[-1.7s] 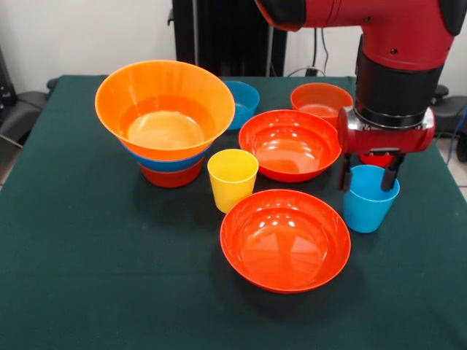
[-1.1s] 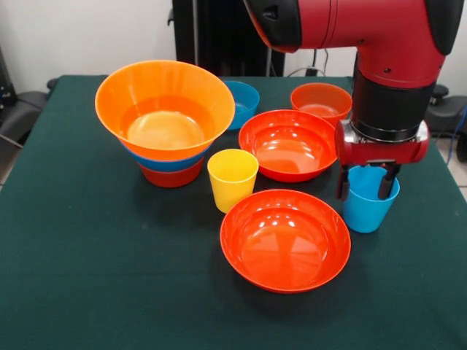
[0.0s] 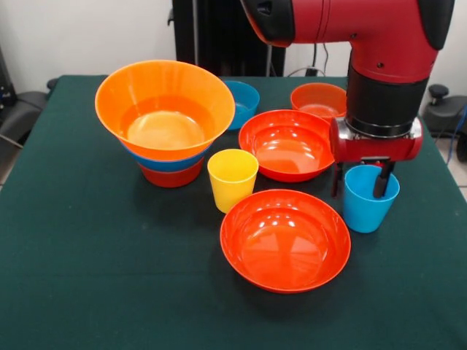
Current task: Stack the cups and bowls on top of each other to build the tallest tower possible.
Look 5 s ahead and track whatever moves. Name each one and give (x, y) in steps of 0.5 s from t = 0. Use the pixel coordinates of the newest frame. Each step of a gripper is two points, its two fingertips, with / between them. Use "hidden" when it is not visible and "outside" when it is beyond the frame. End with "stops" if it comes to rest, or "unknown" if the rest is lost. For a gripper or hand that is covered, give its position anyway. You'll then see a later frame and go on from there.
gripper: (375, 199)/(345, 200) (363, 179)/(332, 178) (364, 177)/(332, 176) (363, 186)/(333, 185) (360, 190)/(331, 190) (355, 199)/(325, 198) (334, 196)/(333, 196) (338, 193)/(334, 193) (342, 194)/(314, 192) (361, 174)/(332, 171) (387, 143)/(356, 139)

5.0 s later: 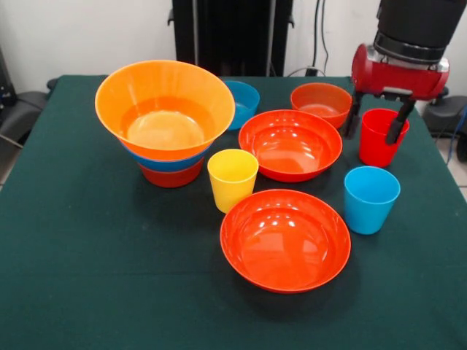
blue plastic cup: (370, 199) (371, 199) (371, 199) (371, 199) (371, 199) (372, 199) (373, 198) (371, 198) (371, 197) (363, 193) (361, 187)
gripper: (387, 143)/(356, 139) (383, 142)/(352, 136) (375, 154)/(346, 149) (385, 153)/(355, 148) (404, 152)/(375, 148) (402, 169)/(373, 165) (403, 185)/(374, 180) (397, 189)/(369, 184) (399, 189)/(372, 184) (386, 187)/(386, 187) (387, 184)/(387, 184)

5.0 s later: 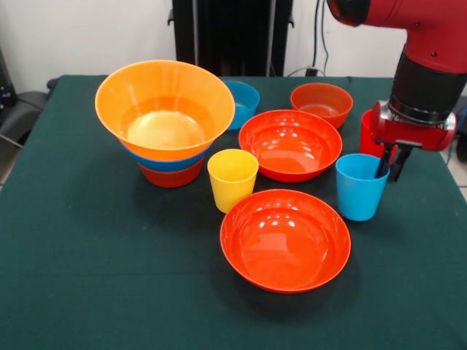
blue plastic cup: (361, 186) (345, 137) (298, 97) (284, 80) (287, 69) (270, 65) (253, 64) (239, 62) (230, 60) (230, 61) (245, 51)
gripper: (387, 184)/(387, 184) (381, 137)/(381, 137) (327, 86)/(327, 86) (308, 71)/(308, 71) (315, 61)/(315, 61) (293, 58)/(293, 58) (274, 58)/(274, 58) (260, 58)/(260, 58) (246, 59)/(246, 59) (247, 61)/(247, 61) (268, 44)/(268, 44)

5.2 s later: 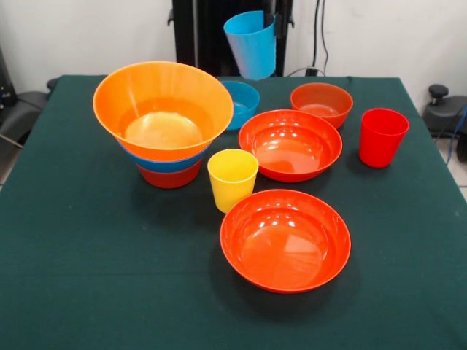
blue plastic cup: (252, 44) (253, 33) (241, 32) (223, 43) (207, 58) (194, 75) (183, 84) (174, 89) (171, 94) (174, 98) (172, 98)
gripper: (278, 35)/(278, 35) (281, 19)/(281, 19) (265, 22)/(265, 22) (245, 36)/(245, 36) (228, 53)/(228, 53) (214, 71)/(214, 71) (204, 80)/(204, 80) (191, 84)/(191, 84) (190, 88)/(190, 88) (195, 91)/(195, 91) (193, 92)/(193, 92)

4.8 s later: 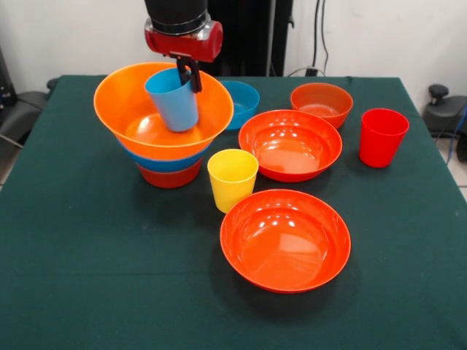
gripper: (194, 92)/(194, 92) (188, 92)/(188, 92) (186, 94)/(186, 94) (199, 99)/(176, 95) (201, 99)/(178, 96) (205, 95)/(181, 92) (204, 90)/(179, 86) (218, 67)/(190, 63) (242, 48)/(213, 44) (276, 57)/(244, 54) (313, 84)/(281, 82)

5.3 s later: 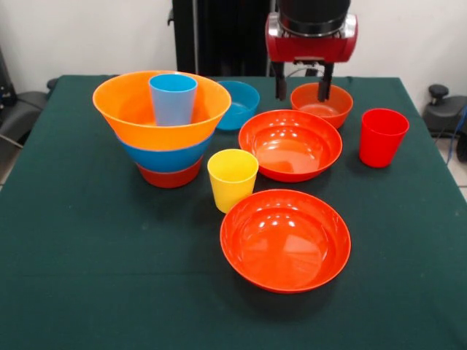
gripper: (320, 101)/(289, 101) (310, 134)/(281, 132) (307, 144)/(279, 142) (313, 141)/(285, 140) (319, 136)/(290, 134) (331, 132)/(302, 130) (347, 138)/(318, 136) (347, 150)/(320, 148) (334, 169)/(308, 168) (331, 174)/(306, 172) (329, 173)/(304, 171)

